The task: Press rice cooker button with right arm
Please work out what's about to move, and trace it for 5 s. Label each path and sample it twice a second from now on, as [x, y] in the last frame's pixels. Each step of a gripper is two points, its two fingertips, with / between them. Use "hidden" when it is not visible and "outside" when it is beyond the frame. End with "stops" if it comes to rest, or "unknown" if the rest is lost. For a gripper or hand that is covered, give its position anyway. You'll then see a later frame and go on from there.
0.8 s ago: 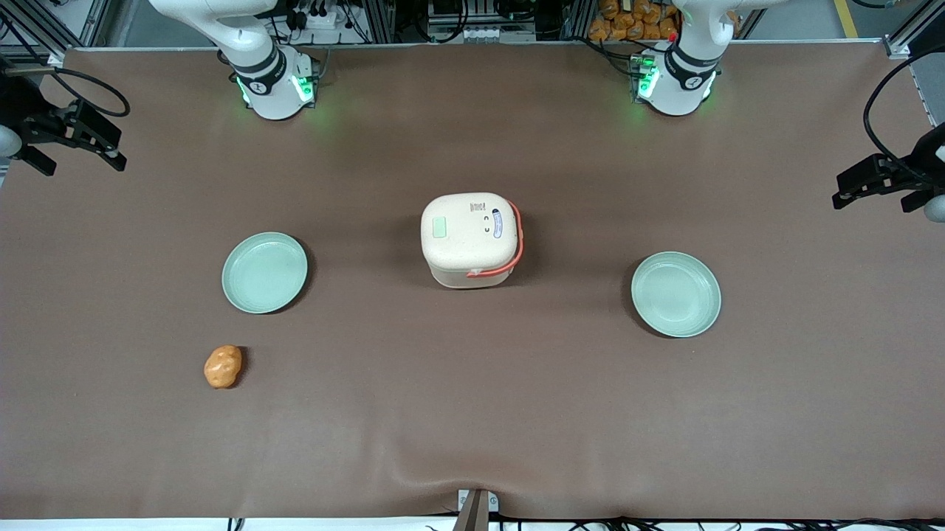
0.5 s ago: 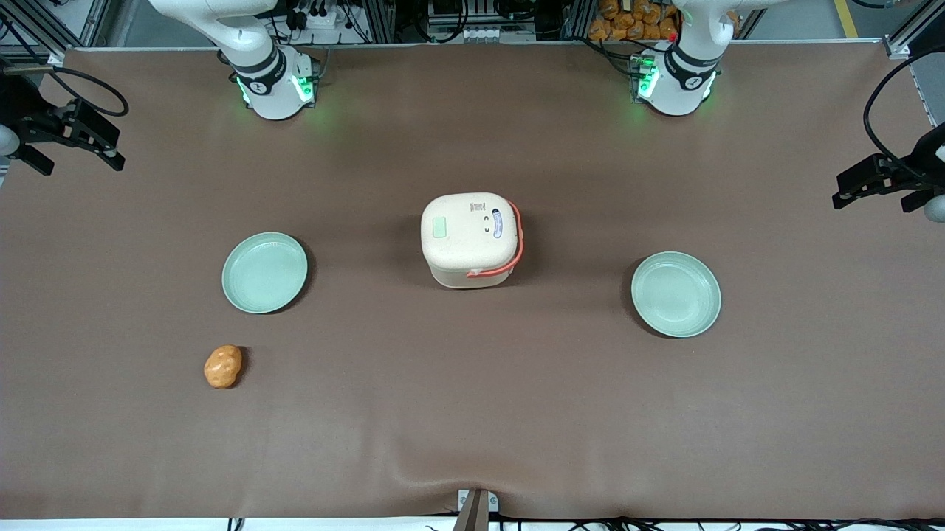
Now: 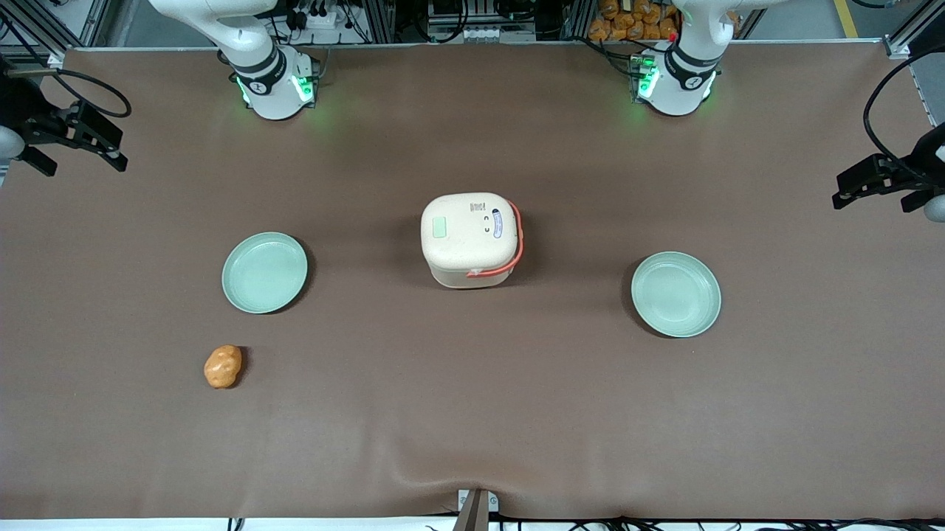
gripper: [59, 171]/[124, 167] [94, 168]/[158, 161] [182, 166]/[243, 160] [273, 173]/[308, 169] [337, 180]/[337, 180] [380, 203]/[381, 203] [412, 214]/[413, 214] [425, 221]/[425, 221] [432, 228]/[432, 228] stops

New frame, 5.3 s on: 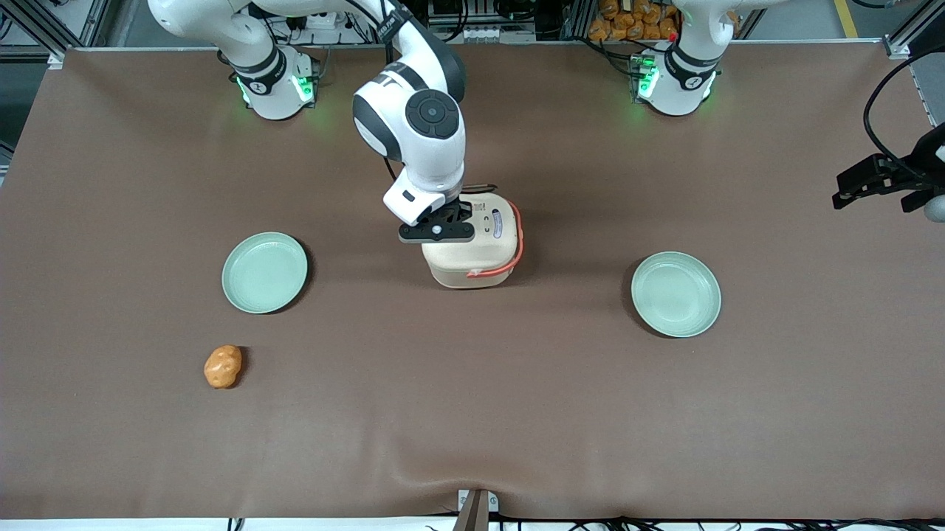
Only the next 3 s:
white rice cooker lid: [470, 232] [486, 212] [509, 207] stops
gripper: [438, 231]/[438, 231] [408, 207]/[430, 208] [266, 193]/[327, 197] [96, 177]/[163, 183] [58, 162]/[123, 167] [70, 145]/[132, 150] [79, 148]/[140, 149]

